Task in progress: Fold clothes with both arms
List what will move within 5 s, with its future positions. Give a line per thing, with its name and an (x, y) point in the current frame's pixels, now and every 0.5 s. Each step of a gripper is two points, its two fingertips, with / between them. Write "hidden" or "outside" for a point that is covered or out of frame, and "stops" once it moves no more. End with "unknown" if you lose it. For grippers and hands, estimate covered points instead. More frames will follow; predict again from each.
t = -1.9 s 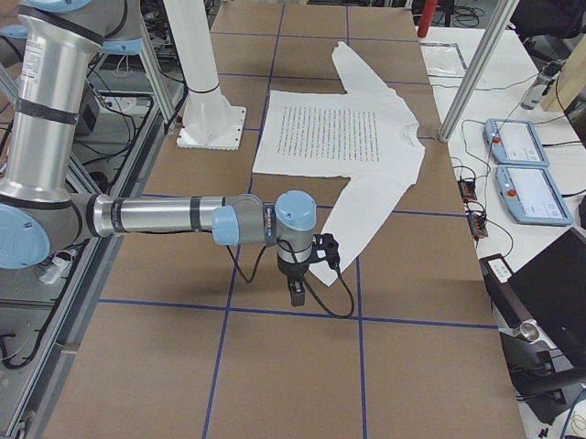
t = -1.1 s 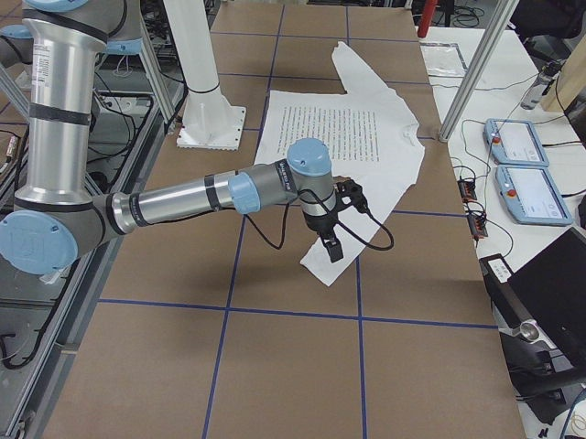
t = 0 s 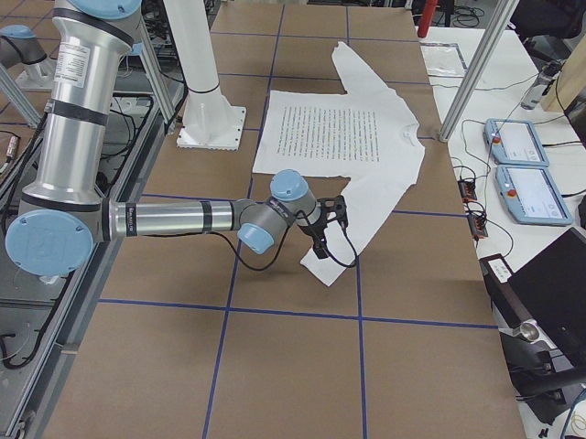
white long-sleeve printed shirt: (350, 147) (350, 147) (350, 147) (350, 147) (350, 147) (350, 147) (349, 143) (348, 139) (346, 136) stops
robot's right gripper: (324, 231)/(325, 256) (316, 249)/(314, 271) (310, 255)/(308, 274) (309, 254)/(307, 271) (310, 261)/(310, 262) (313, 246)/(313, 246) (342, 203)/(342, 204) (373, 138)/(373, 139) (384, 93)/(384, 93) (378, 81)/(378, 81) (359, 88)/(359, 89)

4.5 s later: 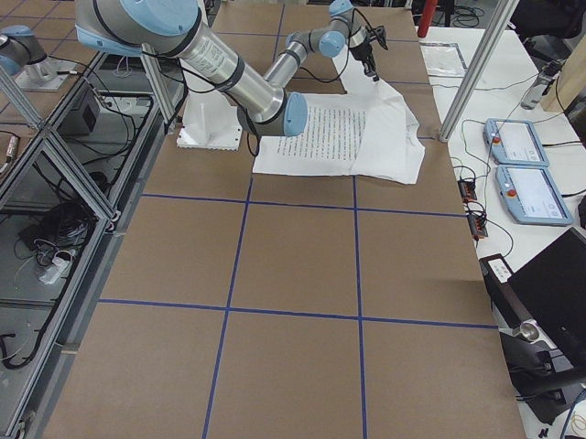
robot's left gripper: outside outside outside outside outside outside (349, 9)/(340, 16) (342, 31)/(333, 38) (343, 40)/(334, 47) (343, 43)/(334, 50) (340, 47)/(335, 51)
robot's right gripper: (378, 81)/(378, 81) (359, 89)/(359, 89) (358, 85)/(358, 92) (364, 94)/(364, 106) (374, 105)/(374, 114) (383, 105)/(385, 119) (377, 129)/(385, 146) (371, 159)/(383, 179) (370, 168)/(382, 188) stops

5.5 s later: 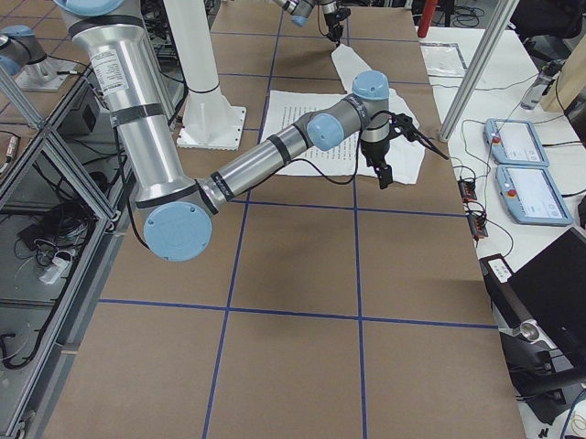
robot's left gripper: (339, 49)/(338, 49) (347, 45)/(347, 45) (368, 39)/(368, 39) (382, 57)/(382, 57) (378, 95)/(378, 95) (363, 118)/(363, 118) (354, 114)/(353, 117) (361, 82)/(355, 85) (370, 55)/(361, 59) stops
robot's right gripper: (371, 167)/(383, 187) (371, 167)/(383, 187) (370, 167)/(383, 188) (370, 167)/(382, 187) (370, 166)/(382, 186) (370, 167)/(382, 187) (371, 161)/(381, 181) (367, 132)/(372, 149) (372, 121)/(375, 134) (368, 125)/(370, 134) (365, 136)/(367, 142)

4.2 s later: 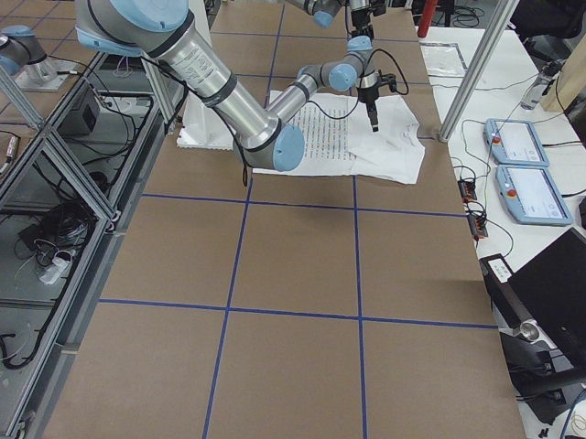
robot's right gripper: (372, 120)/(374, 131) (367, 131)/(369, 139) (364, 139)/(365, 144) (363, 142)/(366, 146) (363, 144)/(366, 147) (360, 145)/(363, 147) (361, 146)/(361, 146) (361, 145)/(361, 145) (357, 157)/(358, 157) (355, 163)/(355, 163) (353, 155)/(356, 160)

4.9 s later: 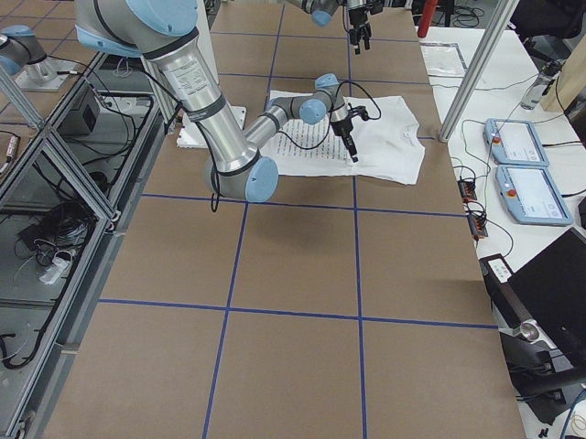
robot's left gripper: (367, 51)/(358, 56) (362, 46)/(354, 50) (330, 44)/(322, 46) (303, 62)/(298, 66) (285, 79)/(282, 86) (282, 87)/(278, 94) (280, 91)/(278, 96) (277, 92)/(275, 97) stops
robot's right gripper: (354, 159)/(356, 162) (342, 130)/(346, 144) (317, 126)/(316, 144) (288, 134)/(285, 152) (281, 136)/(278, 153) (281, 136)/(278, 154) (281, 136)/(278, 154) (281, 136)/(278, 154) (281, 136)/(278, 154) (281, 137)/(278, 154) (278, 140)/(275, 158)

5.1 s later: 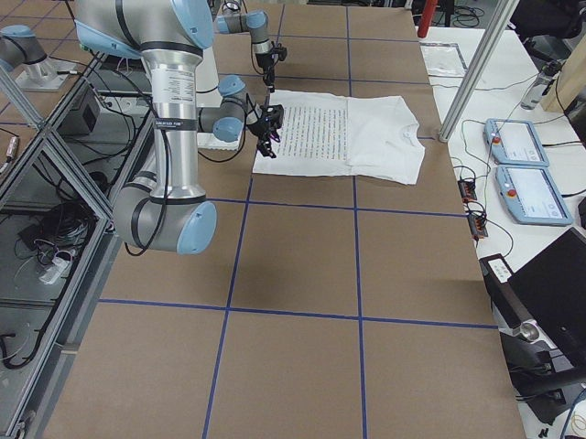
robot's left gripper: (273, 93)/(273, 93) (275, 86)/(275, 87) (277, 84)/(277, 84) (279, 83)/(279, 83) (279, 82)/(279, 82) (277, 74)/(277, 74) (268, 46)/(268, 46) (293, 42)/(293, 42) (329, 48)/(329, 48) (352, 64)/(352, 64) (367, 80)/(367, 80)
robot's right gripper: (277, 141)/(274, 159) (268, 152)/(265, 169) (263, 163)/(261, 173) (260, 165)/(259, 174) (258, 169)/(257, 170) (256, 157)/(256, 157) (253, 123)/(253, 123) (284, 104)/(284, 104) (328, 104)/(328, 104) (361, 119)/(361, 119) (378, 140)/(377, 140)

